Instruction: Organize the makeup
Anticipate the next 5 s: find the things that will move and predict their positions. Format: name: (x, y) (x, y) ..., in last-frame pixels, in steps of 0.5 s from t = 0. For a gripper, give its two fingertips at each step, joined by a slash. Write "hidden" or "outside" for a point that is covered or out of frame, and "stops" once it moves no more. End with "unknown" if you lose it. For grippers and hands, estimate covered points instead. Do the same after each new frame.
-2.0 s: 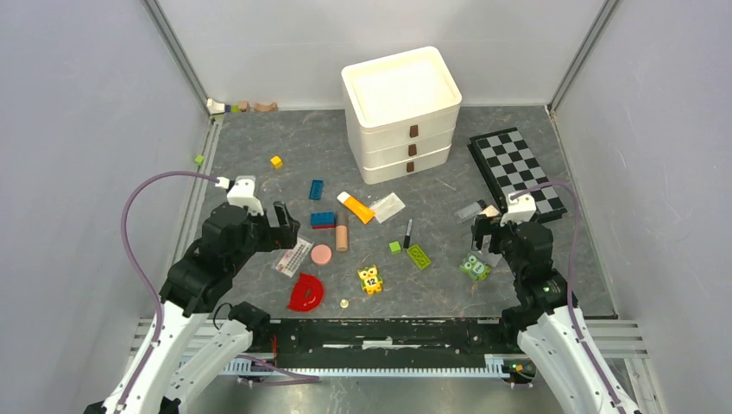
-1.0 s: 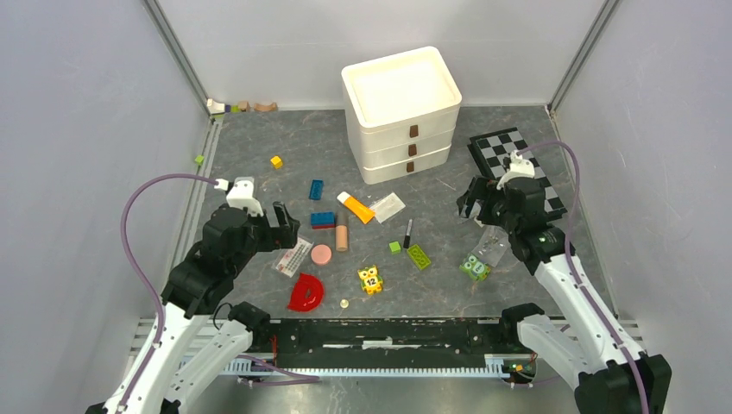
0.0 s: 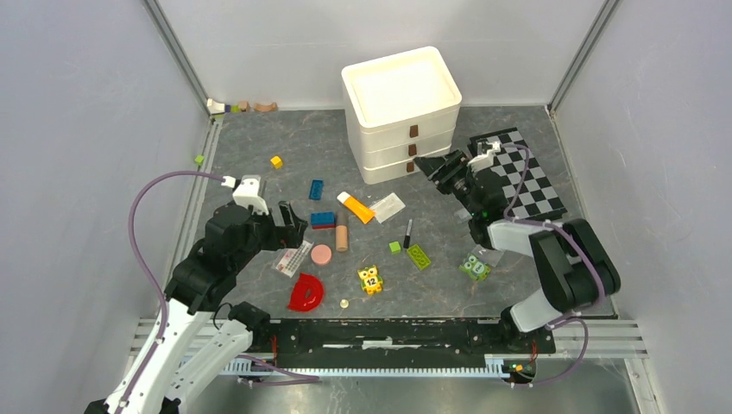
white drawer with brown handle: (404, 110) (404, 110) (404, 110) (404, 110) (406, 116) (411, 125) (418, 139) (422, 148) stops
thin gold makeup pencil: hidden hidden hidden hidden hidden (407, 127) (413, 141) (417, 150) stops
peach makeup sponge: hidden hidden hidden hidden hidden (397, 135) (402, 151) (406, 161) stops
robot's right gripper: (416, 159)/(425, 167) (414, 133)/(418, 142) (414, 132)/(415, 140) (413, 130)/(413, 135) (414, 135)/(414, 135) (421, 149)/(421, 149) (430, 163)/(430, 163) (435, 174)/(435, 174) (437, 173)/(448, 178) (462, 196)/(484, 206) (460, 210)/(484, 219)

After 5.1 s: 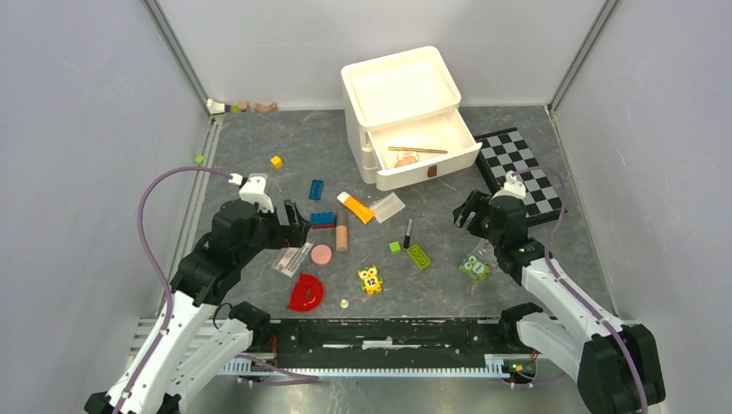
robot's left gripper: (277, 221)/(310, 223) (274, 221)/(307, 221) (274, 222)/(307, 222) (268, 231)/(300, 222) (283, 243)/(310, 232) (294, 241)/(319, 231) (314, 249)/(340, 244) (321, 255)/(348, 251) (317, 244)/(345, 239) (295, 235)/(323, 226) (273, 222)/(302, 211)
robot's right gripper: (455, 211)/(478, 218) (463, 211)/(487, 220) (476, 222)/(505, 232) (466, 225)/(496, 227) (465, 227)/(495, 227) (462, 235)/(491, 235) stops

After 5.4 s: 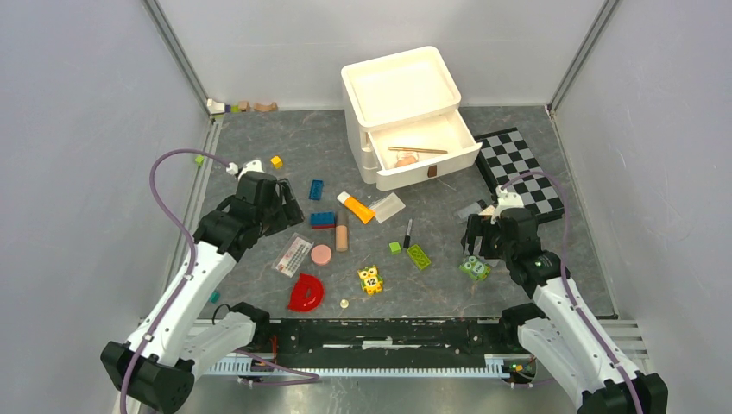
robot's left gripper: (272, 223)/(300, 212) (271, 226)/(300, 215) (268, 227)/(297, 218) (264, 223)/(294, 215) (261, 221)/(292, 215) (273, 208)/(304, 205) (285, 190)/(315, 188) (283, 186)/(312, 182) (289, 190)/(317, 187) (289, 191)/(317, 187) (285, 203)/(313, 198)
robot's right gripper: (462, 240)/(491, 240) (463, 242)/(492, 242) (464, 241)/(493, 241) (470, 229)/(500, 230) (480, 212)/(513, 213) (486, 202)/(520, 206) (479, 187)/(511, 190) (468, 187)/(498, 189) (448, 191)/(474, 187) (453, 195)/(481, 193) (454, 201)/(482, 201)

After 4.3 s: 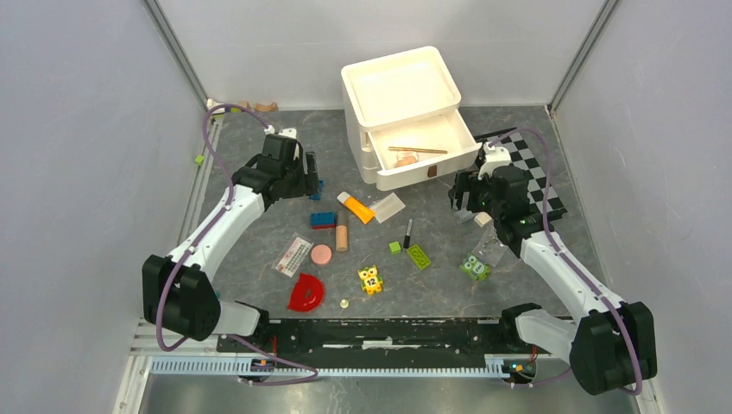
white drawer cabinet: (401, 114) (401, 114) (401, 114) (401, 114) (401, 114) (401, 114) (401, 114) (401, 114) (401, 114) (401, 114) (379, 120)
white drawer with brown handle: (422, 148) (422, 148) (422, 148) (422, 148) (422, 148) (422, 148) (422, 148) (422, 148) (422, 148) (422, 148) (400, 153)
thin gold makeup pencil: (417, 150) (417, 150) (417, 150) (417, 150) (417, 150) (417, 150) (417, 150) (417, 150) (417, 150) (417, 150) (398, 155)
peach makeup sponge: (406, 161) (406, 161) (406, 161) (406, 161) (406, 161) (406, 161) (406, 161) (406, 161) (406, 161) (406, 161) (386, 167)
robot's left gripper: (290, 190)/(317, 187) (286, 195)/(314, 191) (287, 215)/(314, 210) (286, 234)/(312, 226) (299, 254)/(325, 249) (303, 264)/(329, 259) (281, 224)/(309, 215) (262, 205)/(292, 197) (239, 177)/(272, 168) (246, 184)/(279, 175) (250, 190)/(282, 181)
robot's right gripper: (450, 192)/(477, 189) (457, 198)/(486, 198) (429, 215)/(455, 210) (416, 223)/(440, 217) (417, 226)/(441, 222) (425, 229)/(450, 224) (459, 203)/(488, 205) (500, 163)/(531, 172) (507, 119)/(535, 130) (485, 82)/(499, 97) (428, 88)/(440, 101)

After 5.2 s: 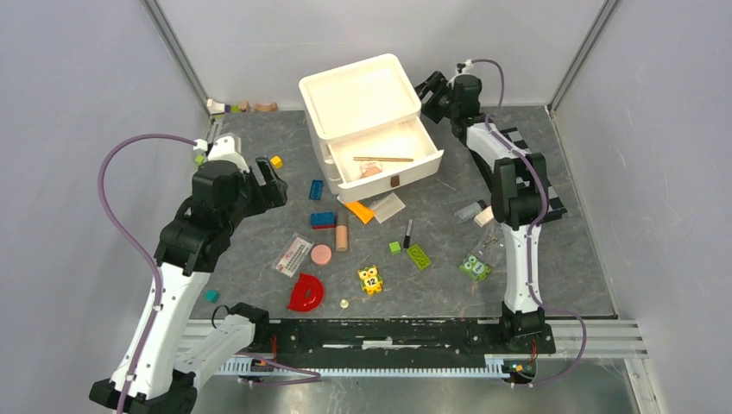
white drawer cabinet: (363, 123) (348, 128) (333, 133) (321, 137) stops
white drawer with brown handle: (383, 158) (371, 163) (359, 168) (349, 172) stops
thin gold makeup pencil: (383, 159) (371, 164) (359, 169) (349, 173) stops
peach makeup sponge: (371, 172) (359, 177) (348, 183) (339, 188) stops
small blue brick: (316, 189) (307, 194) (298, 199) (291, 204) stops
robot's left gripper: (253, 192)/(285, 184) (255, 196)/(287, 188) (254, 200)/(286, 191) (255, 211)/(287, 204) (254, 221)/(285, 215) stops
robot's right gripper: (404, 95)/(417, 107) (372, 110)/(388, 118) (462, 100)/(485, 109) (455, 178)/(479, 183) (448, 222)/(474, 221) (460, 211)/(488, 215) (484, 216)/(512, 223) (492, 241)/(519, 250) (457, 223)/(481, 225) (410, 224)/(431, 223) (393, 221)/(414, 220)

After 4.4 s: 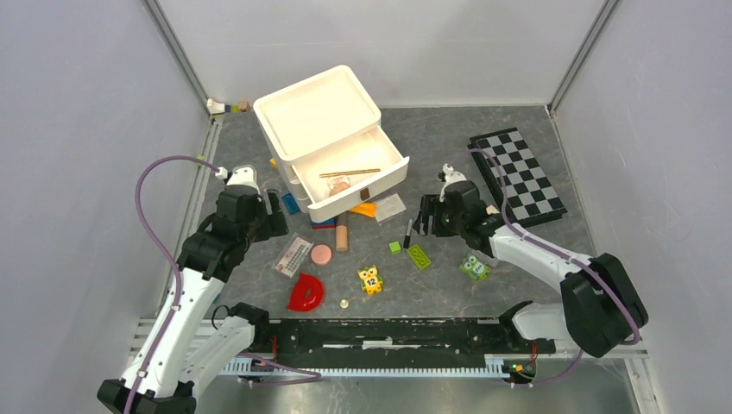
white drawer cabinet: (321, 137) (321, 137) (321, 137) (321, 137) (318, 134) (315, 131) (313, 129) stops
white drawer with brown handle: (349, 172) (349, 172) (349, 172) (349, 172) (343, 166) (337, 161) (333, 158) (325, 151) (323, 144) (318, 135) (313, 127)
thin gold makeup pencil: (349, 173) (349, 173) (349, 173) (349, 173) (344, 167) (338, 161) (335, 158) (329, 152) (327, 147) (326, 140) hidden
peach makeup sponge: (339, 188) (339, 188) (339, 188) (339, 188) (333, 181) (327, 174) (323, 170) (316, 163) (314, 156) (311, 148) hidden
robot's right gripper: (414, 225)/(435, 225) (394, 220)/(415, 219) (391, 221)/(411, 219) (387, 214)/(408, 213) (376, 200)/(396, 199) (360, 185)/(381, 184) (354, 184)/(375, 181) (348, 181)/(368, 177) (344, 167)/(366, 163) (339, 156)/(361, 152) (333, 143)/(355, 140)

